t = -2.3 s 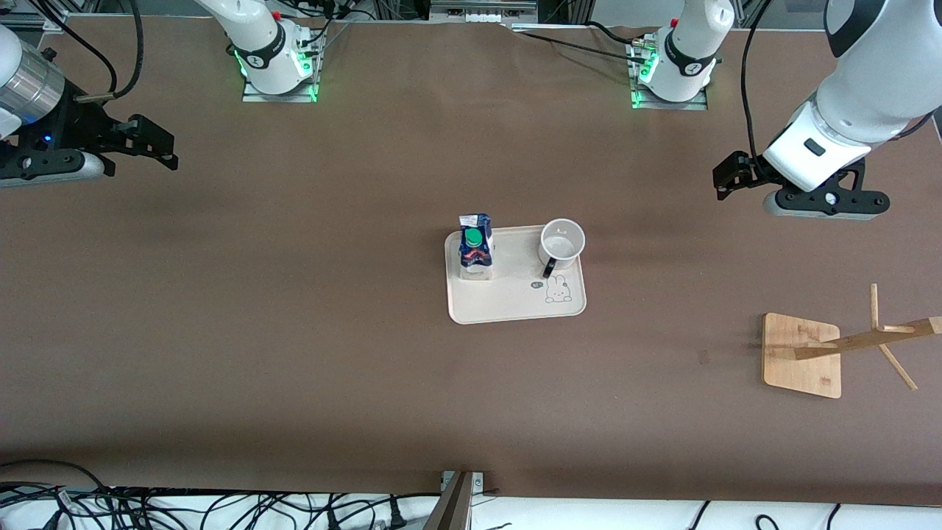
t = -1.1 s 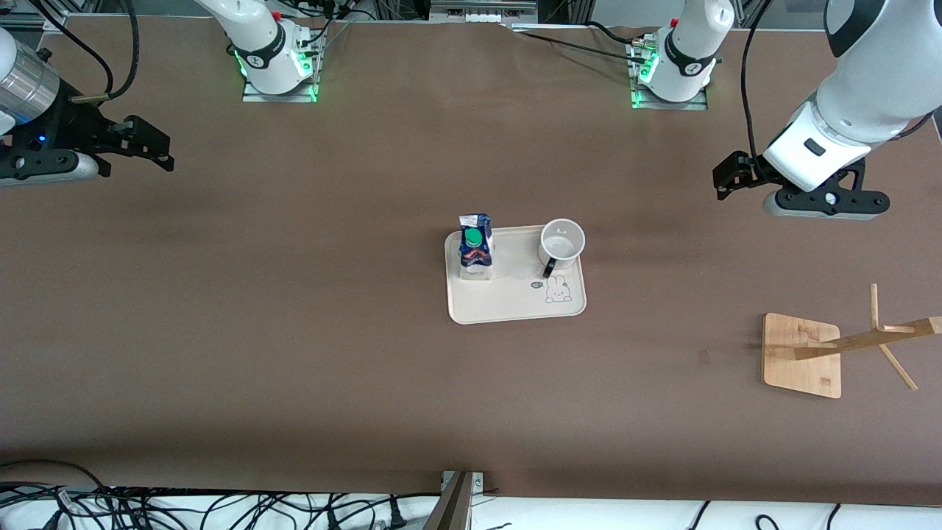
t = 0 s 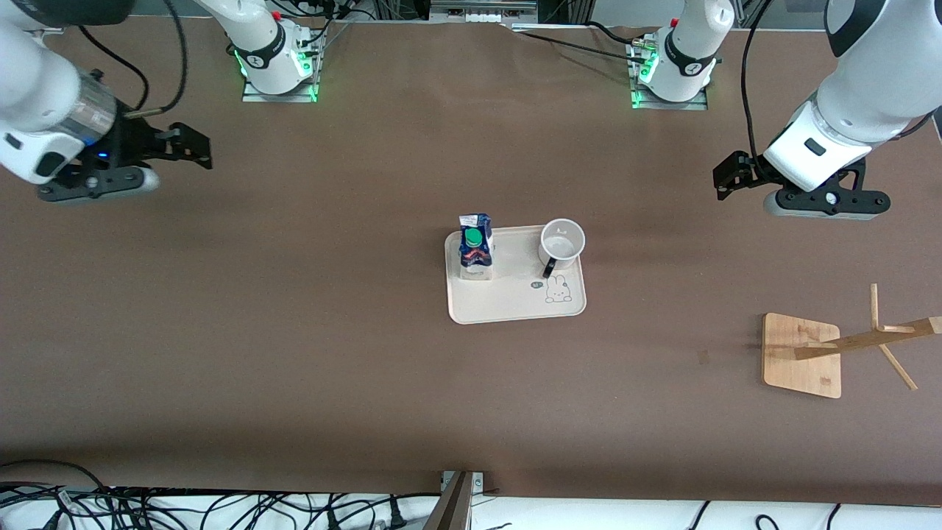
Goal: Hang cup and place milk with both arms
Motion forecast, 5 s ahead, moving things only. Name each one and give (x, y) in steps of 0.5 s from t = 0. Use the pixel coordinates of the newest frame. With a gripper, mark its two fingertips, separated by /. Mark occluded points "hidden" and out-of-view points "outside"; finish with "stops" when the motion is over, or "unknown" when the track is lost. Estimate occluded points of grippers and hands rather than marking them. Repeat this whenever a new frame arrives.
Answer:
blue and white milk carton: (475, 246) (475, 246) (475, 246) (475, 246) (475, 246) (475, 246) (471, 247) (448, 250) (371, 254) (272, 255) (248, 251)
robot's right gripper: (150, 173)/(206, 164) (282, 199)/(333, 197) (382, 221)/(430, 225) (441, 225)/(485, 232) (446, 232)/(488, 240) (452, 232)/(490, 240) (463, 236)/(480, 240) (453, 240)/(470, 244) (367, 251)/(387, 252) (248, 243)/(270, 240) (220, 241)/(242, 238)

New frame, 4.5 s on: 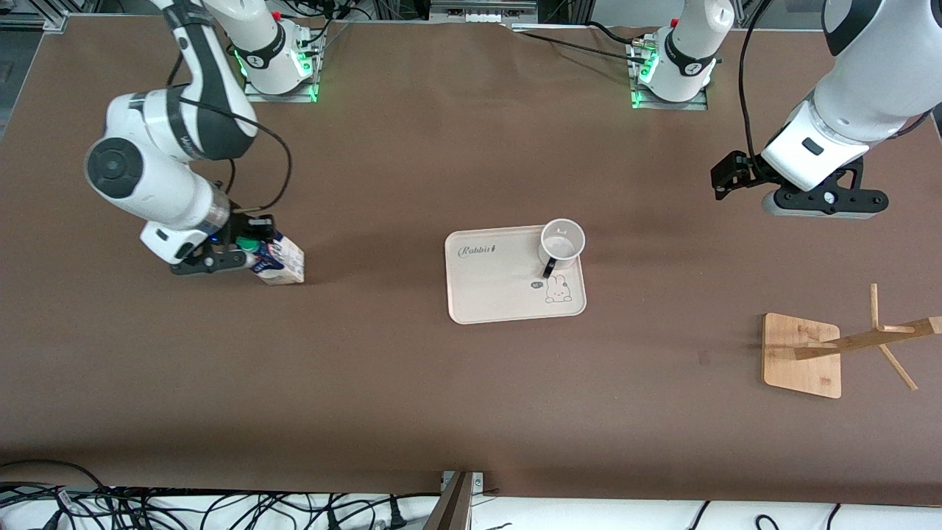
blue and white milk carton: (269, 255) (248, 251) stops
robot's left gripper: (719, 195)/(777, 197) (719, 195)/(777, 197) (719, 195)/(777, 197) (719, 195)/(777, 197) (719, 195)/(777, 197) (694, 190)/(752, 193) (626, 191)/(679, 199) (550, 203)/(595, 218) (534, 210)/(575, 225) (513, 215)/(551, 227) (527, 220)/(548, 227)
robot's right gripper: (245, 242)/(267, 239) (220, 241)/(242, 238) (212, 244)/(248, 239) (189, 259)/(235, 251) (139, 221)/(191, 211) (112, 202)/(167, 192) (91, 195)/(148, 185) (78, 189)/(137, 179) (69, 188)/(130, 178) (75, 183)/(135, 173) (97, 178)/(156, 168)

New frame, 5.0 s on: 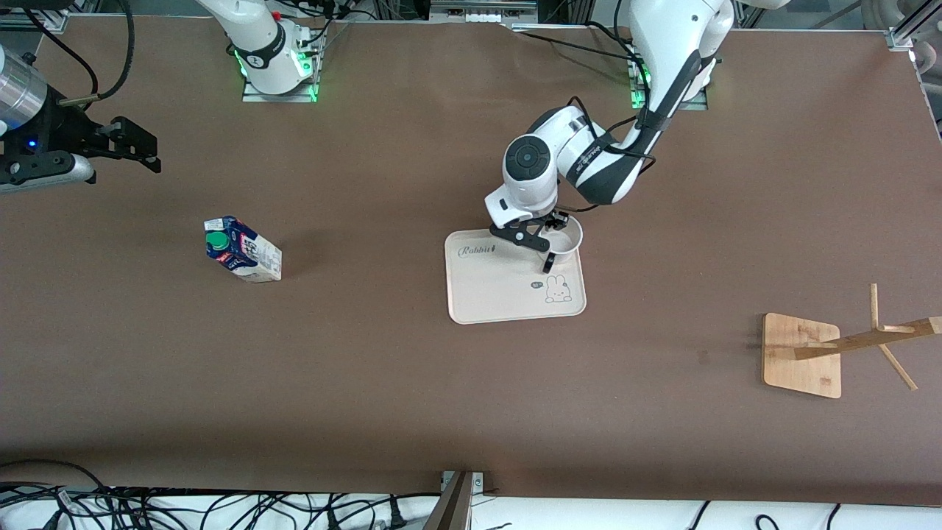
white cup with black handle: (559, 240) (559, 241) (567, 248) (597, 255) (627, 265) (670, 273) (742, 291) (780, 298) (811, 303) (841, 307) (867, 306)
robot's left gripper: (527, 220)/(547, 226) (538, 230)/(540, 231) (539, 239)/(542, 240) (571, 246)/(574, 247) (596, 258)/(599, 258) (632, 264)/(636, 264) (712, 274)/(715, 275) (799, 272)/(803, 272) (803, 289)/(806, 289) (830, 289)/(834, 289) (852, 287)/(857, 288)
robot's right gripper: (97, 178)/(156, 168) (75, 177)/(134, 172) (73, 178)/(132, 173) (74, 178)/(133, 173) (74, 179)/(133, 174) (67, 181)/(125, 177) stops

